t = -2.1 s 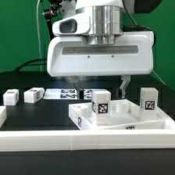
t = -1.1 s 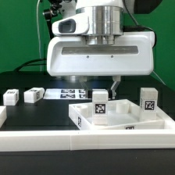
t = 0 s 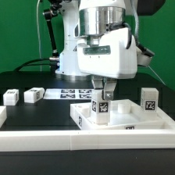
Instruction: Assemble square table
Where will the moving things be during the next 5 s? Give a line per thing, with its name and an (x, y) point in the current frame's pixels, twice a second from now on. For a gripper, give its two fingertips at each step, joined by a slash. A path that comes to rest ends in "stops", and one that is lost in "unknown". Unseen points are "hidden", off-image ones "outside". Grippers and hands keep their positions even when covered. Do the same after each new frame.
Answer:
white square tabletop: (115, 118) (115, 118) (115, 118) (115, 118) (115, 118) (115, 118) (115, 118) (115, 118) (116, 119) (119, 119) (122, 120)
white tagged table leg: (149, 106) (149, 106) (149, 106) (149, 106) (149, 106) (149, 106) (149, 106) (149, 106) (151, 107) (153, 108) (155, 109)
gripper: (100, 97)/(106, 99) (103, 97)/(105, 99) (99, 97)/(109, 101) (93, 97)/(117, 101) (86, 98)/(117, 99) (82, 99)/(115, 99) (88, 99)/(109, 99) (92, 98)/(105, 99) (94, 98)/(103, 99) (99, 98)/(102, 99) (106, 98)/(103, 100)

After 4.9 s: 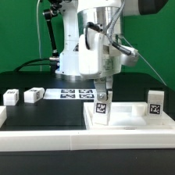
white square tabletop: (122, 120) (122, 120) (122, 120) (122, 120) (122, 120) (122, 120) (122, 120) (122, 118) (121, 116) (122, 118) (120, 119)
white tagged table leg: (102, 109) (101, 109) (101, 109) (101, 109) (101, 109) (101, 109) (100, 109) (98, 108) (96, 107) (100, 106) (97, 106)
white tagged table leg: (155, 109) (155, 109) (155, 109) (155, 109) (155, 109) (155, 109) (155, 109) (153, 106) (152, 102) (155, 105) (152, 109)
gripper: (106, 98)/(104, 100) (107, 97)/(102, 101) (103, 97)/(112, 101) (95, 98)/(117, 100) (86, 100)/(116, 101) (85, 100)/(116, 100) (93, 100)/(107, 100) (92, 99)/(104, 100) (91, 98)/(97, 99) (100, 96)/(100, 98) (100, 97)/(96, 99)

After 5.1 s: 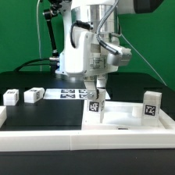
white tagged table leg: (96, 106) (92, 108) stops
white tagged table leg: (151, 110) (147, 110) stops
gripper: (99, 96)/(95, 98) (96, 97)/(89, 100) (104, 90)/(94, 94) (109, 85)/(105, 89) (113, 90)/(111, 94) (114, 91)/(113, 96) (116, 96)/(115, 102) (116, 96)/(115, 102) (115, 99)/(115, 106) (114, 105)/(114, 113) (112, 108)/(113, 114)

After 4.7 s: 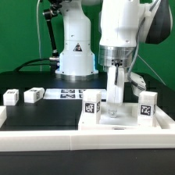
white square tabletop: (118, 120) (118, 120) (118, 120) (117, 119) (116, 118) (112, 117) (106, 115) (104, 112) (102, 110) (99, 107) (95, 105)
white tagged table leg: (92, 108) (92, 108) (92, 108) (94, 109) (99, 110) (103, 110) (110, 109) (121, 106) (126, 103) (127, 99) (128, 95)
white tagged table leg: (147, 110) (147, 110) (147, 110) (148, 109) (149, 106) (147, 104) (142, 100) (138, 96) (134, 93) (129, 92) (125, 91)
gripper: (113, 107)/(113, 115) (112, 110)/(112, 112) (112, 111)/(112, 112) (106, 110)/(106, 110) (98, 109)/(99, 110) (91, 109)/(92, 110) (81, 108)/(82, 109) (74, 108)/(76, 108) (73, 108)/(75, 108) (67, 108)/(70, 109) (65, 109)/(68, 109)

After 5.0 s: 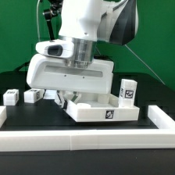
white square tabletop: (95, 105) (90, 104) (85, 104) (84, 106) (93, 108) (108, 113) (120, 118) (120, 121) stops
white tagged table leg: (128, 95) (122, 91) (116, 88) (107, 87) hidden hidden hidden (136, 99) stops
white tagged table leg: (125, 91) hidden hidden (66, 88) (67, 90) (79, 94) (91, 97) (91, 99) stops
gripper: (65, 109)/(68, 109) (74, 110)/(76, 110) (74, 111)/(75, 111) (85, 113)/(85, 112) (102, 116)/(102, 116) (119, 120)/(118, 119) (128, 129)/(127, 127) (126, 130)/(120, 122) (92, 83)/(93, 80) (68, 72)/(75, 71) (43, 78)/(64, 78)

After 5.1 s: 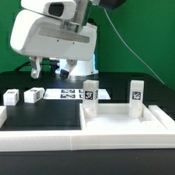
gripper: (39, 78)/(61, 78) (35, 78)/(63, 81) (15, 80)/(44, 80) (14, 83)/(43, 84) (14, 85)/(40, 86) (13, 85)/(39, 86) (15, 86)/(38, 86) (18, 87)/(40, 86) (18, 88)/(40, 87) (17, 90)/(39, 90) (19, 90)/(40, 91)

